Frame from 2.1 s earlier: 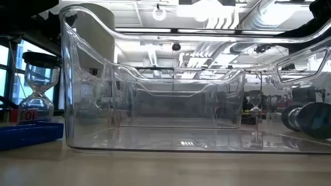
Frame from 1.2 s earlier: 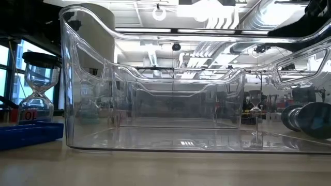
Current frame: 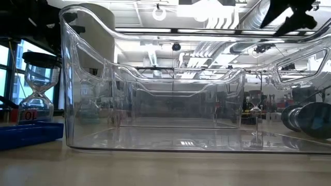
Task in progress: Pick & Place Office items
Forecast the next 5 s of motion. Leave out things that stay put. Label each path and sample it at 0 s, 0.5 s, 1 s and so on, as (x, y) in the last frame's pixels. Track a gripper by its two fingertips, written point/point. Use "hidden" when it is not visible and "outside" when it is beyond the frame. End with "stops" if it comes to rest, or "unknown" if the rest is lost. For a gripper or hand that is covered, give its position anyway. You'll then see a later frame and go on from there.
small purple sand hourglass: (255, 107) (255, 107) (255, 107) (255, 107) (255, 107) (254, 107) (244, 98) (220, 76) (195, 53) (181, 64) (178, 87)
robot's left gripper: (84, 27)/(76, 15) (84, 27)/(76, 15) (84, 28)/(76, 16) (84, 32)/(76, 20) (83, 32)/(76, 20) (84, 32)/(76, 20) (84, 32)/(76, 20) (83, 33)/(76, 21) stops
robot's right gripper: (259, 38)/(270, 46) (247, 71)/(260, 74) (244, 93)/(257, 93) (248, 97)/(261, 98) (242, 102)/(255, 103) (246, 110)/(256, 110) (254, 108)/(261, 106) (231, 61)/(237, 63) (194, 38)/(197, 44) (179, 69)/(181, 73) (177, 95)/(179, 95)

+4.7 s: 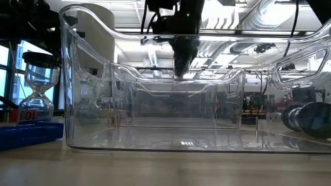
small purple sand hourglass: (180, 79) (177, 92) (179, 97) (180, 101) stops
robot's left gripper: (83, 33)/(76, 21) (82, 36)/(74, 24) (82, 36)/(74, 24) (82, 36)/(74, 24) (82, 36)/(74, 25) (82, 36)/(74, 24) (83, 36)/(76, 25) (84, 36)/(77, 25) (84, 39)/(77, 28) (84, 41)/(77, 30) (83, 45)/(76, 36)
robot's right gripper: (178, 83)/(180, 84) (174, 94)/(178, 95) (175, 84)/(179, 85) (203, 43)/(207, 49) (212, 27)/(216, 34) (244, 27)/(248, 33) (269, 64)/(284, 62) (262, 87)/(279, 86) (265, 101)/(283, 101) (266, 115)/(284, 114) (273, 115)/(291, 113)

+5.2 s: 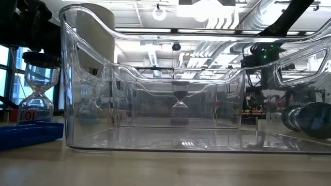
small clear plastic box: (275, 117) (275, 117) (275, 117) (272, 115) (254, 85) (219, 60) (199, 67) (190, 93) (190, 93) (189, 92) (184, 86)
robot's left gripper: (83, 45)/(76, 36) (83, 45)/(76, 36) (83, 45)/(76, 35) (83, 45)/(76, 35) (83, 46)/(76, 35) (83, 45)/(78, 34) (84, 39)/(78, 28) (85, 42)/(81, 31) stops
robot's right gripper: (268, 115)/(285, 114) (267, 122)/(285, 122) (275, 123)/(283, 122) (274, 120)/(281, 119) (249, 89)/(254, 89) (209, 47)/(213, 50) (190, 75)/(194, 76) (189, 96)/(193, 97) (188, 96)/(193, 97) (188, 96)/(192, 97) (177, 83)/(180, 85)

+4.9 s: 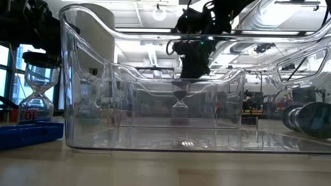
small clear plastic box: (185, 88) (177, 78) (179, 103) (179, 112) stops
robot's left gripper: (85, 42)/(81, 31) (85, 42)/(81, 31) (85, 42)/(81, 31) (85, 46)/(81, 36) (84, 46)/(81, 36) (85, 46)/(81, 36) (84, 43)/(80, 32) (85, 38)/(78, 25) (85, 31)/(67, 8) (86, 50)/(65, 44) (90, 50)/(67, 55)
robot's right gripper: (179, 87)/(182, 89) (173, 82)/(176, 84) (177, 108)/(179, 108) (173, 109)/(178, 111) (172, 84)/(179, 87) (189, 49)/(198, 55) (215, 26)/(226, 23) (230, 35)/(240, 30) (223, 8)/(235, 5) (232, 9)/(243, 7) (238, 20)/(249, 17)

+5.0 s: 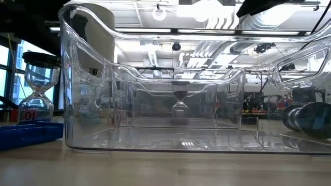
flat grey rectangular pad: (76, 119) (76, 119) (76, 119) (76, 119) (76, 119) (76, 119) (76, 119) (76, 119) (81, 105) (91, 69) (110, 41)
robot's left gripper: (90, 50)/(67, 55) (87, 62)/(63, 67) (93, 83)/(71, 87) (95, 102)/(71, 105) (98, 110)/(75, 113) (94, 122)/(68, 125) (88, 122)/(74, 123) (77, 111)/(65, 110) (71, 100)/(59, 98) (87, 67)/(77, 63) (115, 40)/(105, 42)
robot's right gripper: (238, 20)/(249, 17) (236, 21)/(248, 18) (236, 23)/(247, 20) (236, 23)/(248, 20) (236, 23)/(248, 20) (237, 26)/(248, 22) (239, 34)/(250, 29) (240, 36)/(251, 32) (239, 36)/(250, 32) (240, 38)/(250, 33) (219, 35)/(229, 36)

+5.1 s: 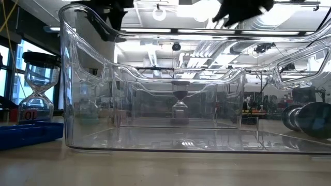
flat grey rectangular pad: (114, 36) (134, 25) (141, 8) (148, 1) (152, 0) (154, 0) hidden (157, 7) hidden hidden (189, 50)
robot's left gripper: (119, 38)/(110, 41) (139, 26)/(131, 31) (152, 1)/(148, 7) outside/(153, 3) outside/(155, 3) outside/(156, 3) outside outside outside outside outside
robot's right gripper: (211, 25)/(221, 29) outside outside outside/(161, 1) outside/(157, 1) outside/(153, 0) outside/(152, 0) outside/(156, 7) outside outside (178, 57)/(180, 64)

